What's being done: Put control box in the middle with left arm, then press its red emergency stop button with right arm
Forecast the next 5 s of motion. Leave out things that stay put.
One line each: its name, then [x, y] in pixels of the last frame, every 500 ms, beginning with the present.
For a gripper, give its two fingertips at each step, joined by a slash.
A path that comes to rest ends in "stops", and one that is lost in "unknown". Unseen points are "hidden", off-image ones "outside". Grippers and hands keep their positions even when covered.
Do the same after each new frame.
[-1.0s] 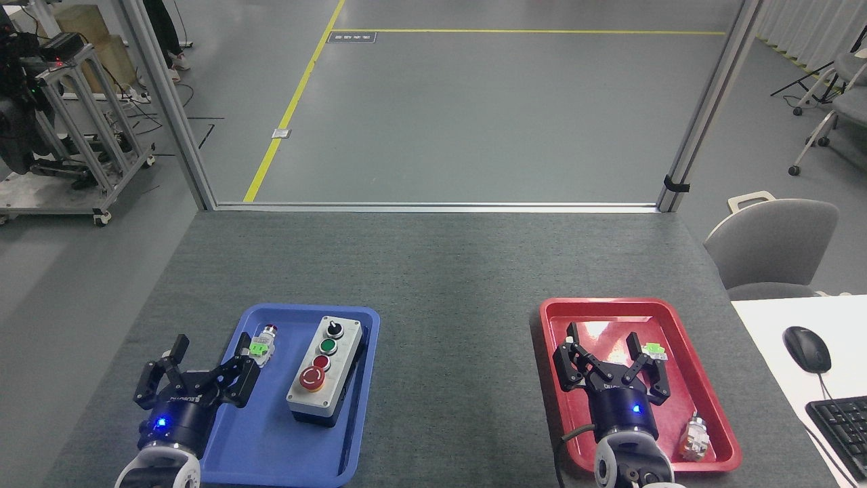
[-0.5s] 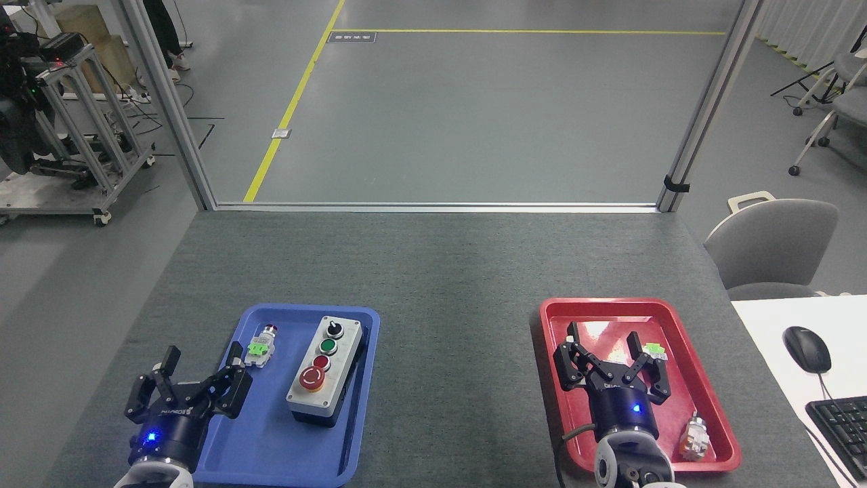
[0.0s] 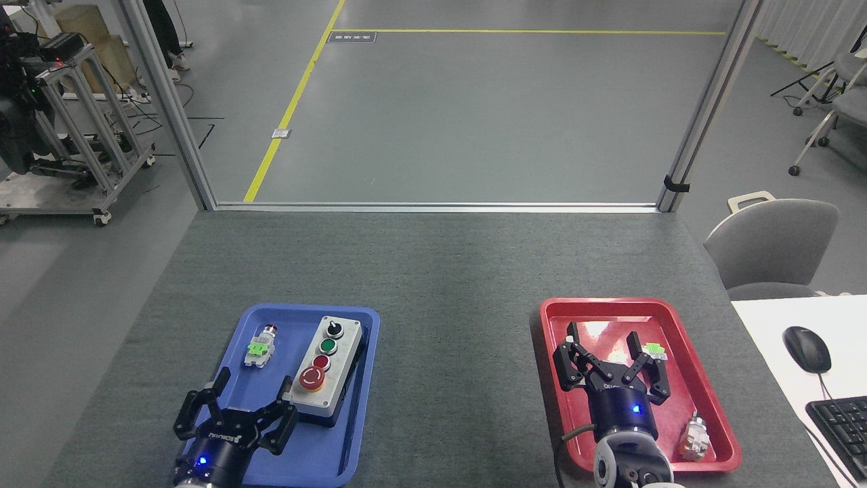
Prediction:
grey control box with buttons: [327, 369] [327, 367] [323, 364] [321, 360] [335, 353] [388, 330] [450, 348] [476, 377] stops
robot's left gripper: [227, 368]/[283, 374] [274, 398]/[326, 404] [277, 384]/[327, 388] [293, 370]/[318, 372] [312, 361]/[312, 361] [341, 320]/[341, 320] [454, 361]/[454, 361] [443, 378]/[487, 401] [413, 373]/[463, 398] [269, 347]/[322, 358] [204, 314]/[258, 313]
robot's right gripper: [627, 332]/[572, 325] [626, 333]/[570, 325] [626, 333]/[571, 325] [625, 334]/[570, 326] [625, 333]/[570, 326] [625, 333]/[570, 325] [626, 332]/[571, 325] [626, 325]/[570, 317] [629, 318]/[575, 310] [496, 319]/[496, 319] [451, 352]/[451, 352]

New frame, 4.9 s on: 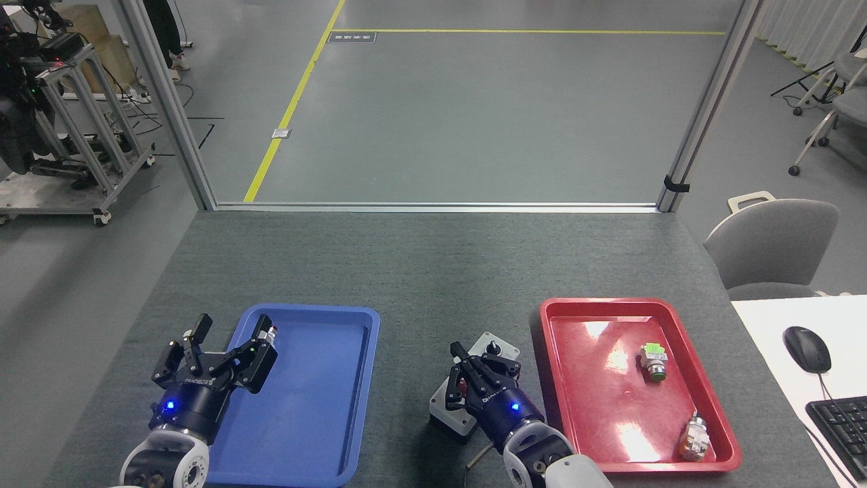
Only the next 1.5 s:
robot's left gripper: [207, 315]/[261, 314] [212, 314]/[265, 312] [225, 313]/[277, 310] [226, 316]/[277, 313]
robot's right gripper: [452, 347]/[452, 347] [444, 369]/[444, 369] [549, 303]/[499, 307] [644, 314]/[590, 307]

